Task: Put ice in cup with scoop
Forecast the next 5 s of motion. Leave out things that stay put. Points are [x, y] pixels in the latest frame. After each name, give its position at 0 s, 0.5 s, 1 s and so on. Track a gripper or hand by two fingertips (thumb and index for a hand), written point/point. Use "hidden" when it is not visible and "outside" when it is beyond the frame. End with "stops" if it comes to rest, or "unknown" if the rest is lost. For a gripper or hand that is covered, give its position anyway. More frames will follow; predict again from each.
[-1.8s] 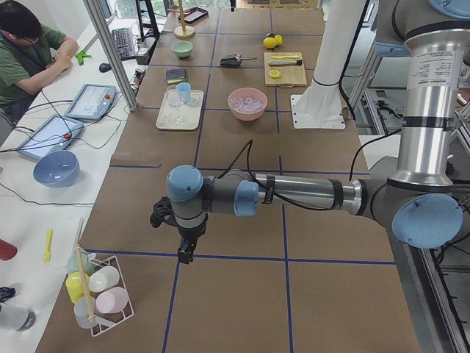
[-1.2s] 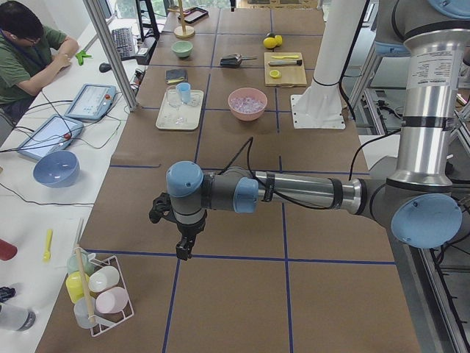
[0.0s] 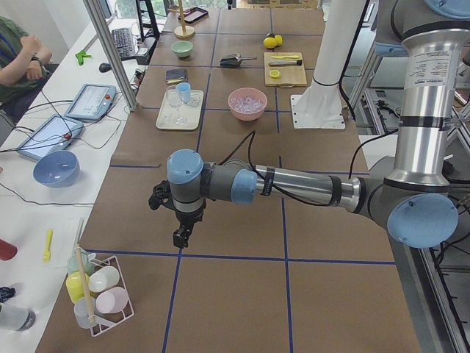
hand on the left: [30, 37]/[36, 38] [15, 38]/[19, 36] [2, 38]/[4, 35] [4, 41]/[2, 37] stops
robot's left gripper: [185, 244]/[198, 221] [177, 235]/[193, 214] [162, 205]/[183, 191] [171, 180]/[190, 168] [193, 153]/[212, 146] [216, 136]/[234, 132] [236, 125]/[253, 124] [238, 124]/[255, 126] stops
robot's right gripper: [231, 12]/[230, 6] [230, 12]/[229, 6] [228, 12]/[226, 6] [227, 13]/[225, 8] [226, 17]/[225, 12] [226, 19]/[224, 14] [227, 21]/[224, 15] [227, 21]/[224, 15] [228, 26]/[227, 21] [235, 37]/[236, 32] [244, 46]/[244, 39]

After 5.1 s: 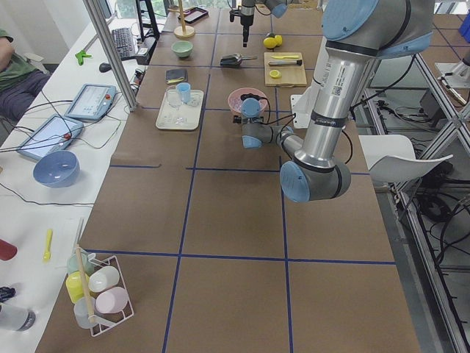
metal scoop: [234, 60] [234, 60] [234, 60] [234, 58] [233, 55] [232, 53] [230, 54] [227, 55] [234, 57] [243, 60] [248, 66]
robot's right gripper: [245, 48]/[246, 41] [253, 57]/[252, 49] [253, 63]/[252, 56] [254, 65]/[253, 61] [254, 64]/[254, 62] [253, 56]/[253, 54] [247, 51]/[247, 48] [247, 49]/[244, 47] [250, 48]/[247, 47] [261, 49]/[258, 48] [271, 53]/[268, 51]

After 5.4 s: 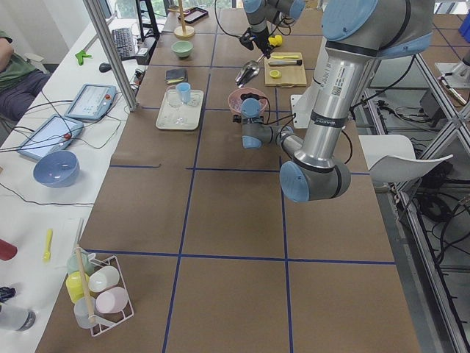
metal scoop: [249, 72] [252, 74] [254, 77] [256, 80] [257, 83] [256, 87] [255, 92] [253, 96] [250, 98] stops
robot's right gripper: [270, 59]/[267, 58] [269, 61]/[266, 60] [272, 58]/[269, 57] [272, 61]/[269, 60] [272, 63]/[269, 62] [274, 65]/[270, 64] [271, 72]/[268, 70] [268, 78]/[265, 77] [266, 84]/[263, 83] [264, 88]/[261, 87] [263, 89]/[260, 88]

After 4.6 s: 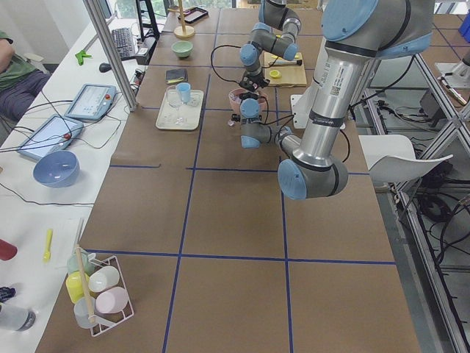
metal scoop: [246, 101] [246, 99] [247, 97] [248, 93] [248, 88] [248, 84] [248, 82] [247, 80] [244, 80] [239, 77] [227, 73]
hand on the left: [7, 42]/[1, 37] [7, 42]/[1, 37] [7, 42]/[1, 37] [7, 42]/[1, 37] [7, 42]/[1, 37] [7, 42]/[1, 37] [7, 42]/[1, 37] [7, 42]/[1, 37] [7, 42]/[1, 37] [7, 42]/[1, 37] [10, 50]/[8, 47]
robot's right gripper: [264, 88]/[261, 87] [263, 89]/[260, 87] [264, 86]/[260, 85] [263, 84]/[260, 82] [261, 77]/[258, 76] [261, 76]/[258, 75] [261, 72]/[258, 71] [263, 68]/[259, 67] [261, 69]/[258, 68] [258, 69]/[255, 68] [249, 62]/[246, 61]

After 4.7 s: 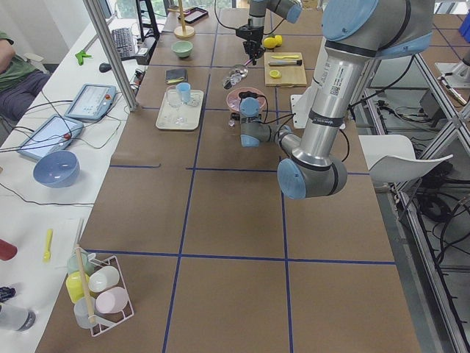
metal scoop: [236, 75] [221, 72] [205, 68] [193, 66] [195, 68] [196, 71] [197, 70] [196, 67] [195, 64] [201, 55] [206, 48]
hand on the left: [7, 42]/[1, 37] [12, 54]/[11, 53] [17, 66]/[21, 69] [23, 77]/[30, 82] [30, 81]/[36, 85] [36, 85]/[42, 88] outside outside outside outside outside
hand on the right: outside outside outside [20, 76]/[23, 82] [28, 79]/[31, 85] [36, 82]/[38, 88] outside outside outside outside outside
robot's left gripper: [237, 118]/[254, 120] [237, 118]/[254, 120] [237, 118]/[254, 119] [237, 118]/[254, 119] [237, 119]/[254, 120] [237, 119]/[253, 120] [237, 119]/[253, 120] [237, 118]/[253, 120] [236, 118]/[252, 119] [224, 120]/[241, 120] [205, 128]/[223, 126]
robot's right gripper: [255, 67]/[252, 66] [245, 59]/[243, 58] [228, 58]/[227, 56] [216, 62]/[215, 60] [217, 64]/[216, 62] [218, 64]/[217, 61] [219, 61]/[218, 59] [219, 60]/[218, 58] [218, 56]/[217, 54] [223, 47]/[222, 45] [229, 41]/[228, 39]

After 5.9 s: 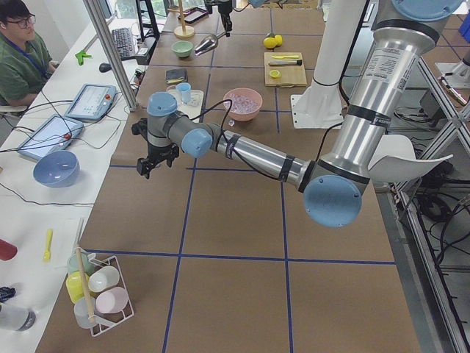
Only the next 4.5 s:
metal scoop: [208, 43] [212, 39] [216, 38] [219, 36] [220, 35] [224, 42] [227, 50] [230, 53] [233, 55] [235, 56]
robot's left gripper: [149, 174]/[170, 164] [154, 213]/[172, 196] [176, 254]/[190, 232] [199, 274]/[209, 247] [198, 269]/[208, 242] [197, 266]/[207, 240] stops
robot's right gripper: [230, 39]/[229, 37] [233, 35]/[232, 33] [238, 33]/[237, 31] [241, 33]/[240, 31] [241, 34]/[241, 33] [241, 42]/[241, 40] [246, 51]/[246, 49] [250, 55]/[250, 54] [252, 56]/[253, 55] [255, 61]/[255, 59]

